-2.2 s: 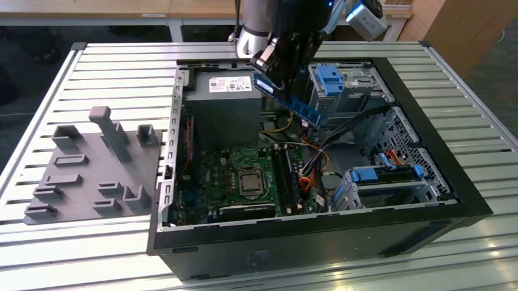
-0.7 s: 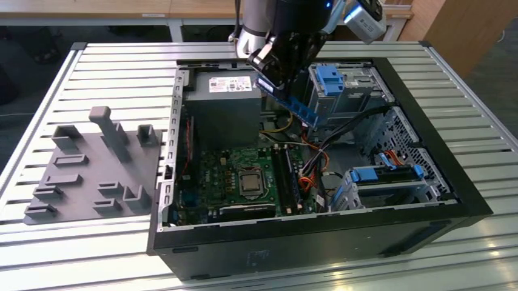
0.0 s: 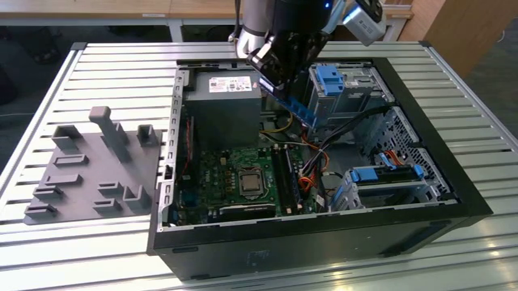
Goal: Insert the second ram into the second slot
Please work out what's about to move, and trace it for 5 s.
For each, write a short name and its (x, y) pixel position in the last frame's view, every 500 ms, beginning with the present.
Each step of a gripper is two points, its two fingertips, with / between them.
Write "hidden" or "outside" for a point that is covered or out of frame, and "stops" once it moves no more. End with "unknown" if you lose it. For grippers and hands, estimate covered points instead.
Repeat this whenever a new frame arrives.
blue RAM stick: (286, 101) (285, 102) (285, 102) (285, 103) (286, 104) (286, 107) (286, 108) (286, 110) (286, 112) (286, 115) (287, 118)
gripper: (285, 96)/(283, 97) (285, 96)/(283, 97) (285, 97)/(283, 97) (286, 97)/(283, 98) (286, 98)/(284, 98) (286, 98)/(284, 99) (287, 99)/(284, 99) (287, 100)/(284, 100) (286, 102)/(284, 102) (287, 104)/(284, 104) (288, 106)/(286, 107)

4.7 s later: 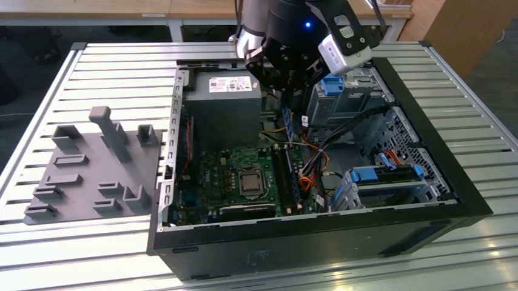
blue RAM stick: (287, 116) (287, 119) (287, 122) (287, 123) (287, 124) (287, 126) (287, 127) (287, 129) (287, 131) (287, 133) (287, 135)
gripper: (287, 105)/(285, 105) (288, 108)/(286, 108) (287, 110)/(285, 110) (287, 111)/(285, 111) (287, 112)/(285, 112) (287, 112)/(285, 112) (287, 114)/(285, 114) (286, 115)/(284, 115) (286, 117)/(284, 117) stops

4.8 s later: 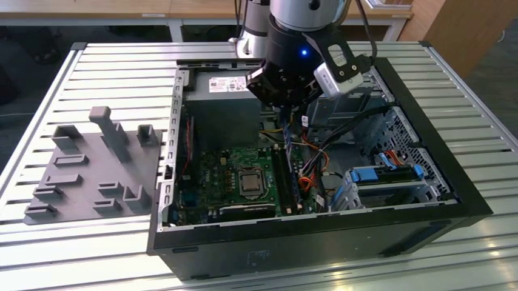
blue RAM stick: (287, 134) (287, 137) (287, 140) (287, 142) (287, 144) (287, 145) (287, 147) (287, 148) (287, 150) stops
gripper: (286, 120)/(284, 120) (286, 123)/(284, 123) (286, 125)/(284, 125) (286, 126)/(284, 126) (286, 128)/(284, 128) (286, 129)/(284, 129) (286, 131)/(284, 131) (285, 132)/(283, 132) stops

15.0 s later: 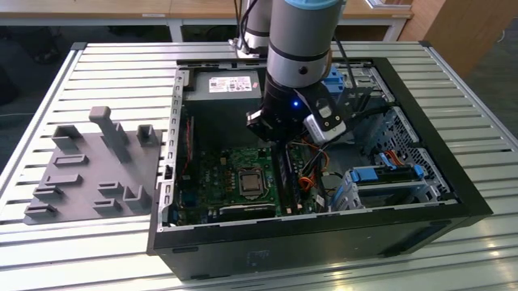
blue RAM stick: (286, 168) (286, 170) (286, 171) (286, 171) (287, 172) (288, 173) (289, 174) (290, 176) (290, 179) stops
gripper: (281, 151)/(279, 151) (281, 153)/(279, 153) (282, 154)/(280, 154) (282, 154)/(280, 154) (283, 154)/(281, 154) (285, 155)/(283, 155) (285, 155)/(283, 155) (286, 158)/(284, 158) (285, 163)/(283, 163) stops

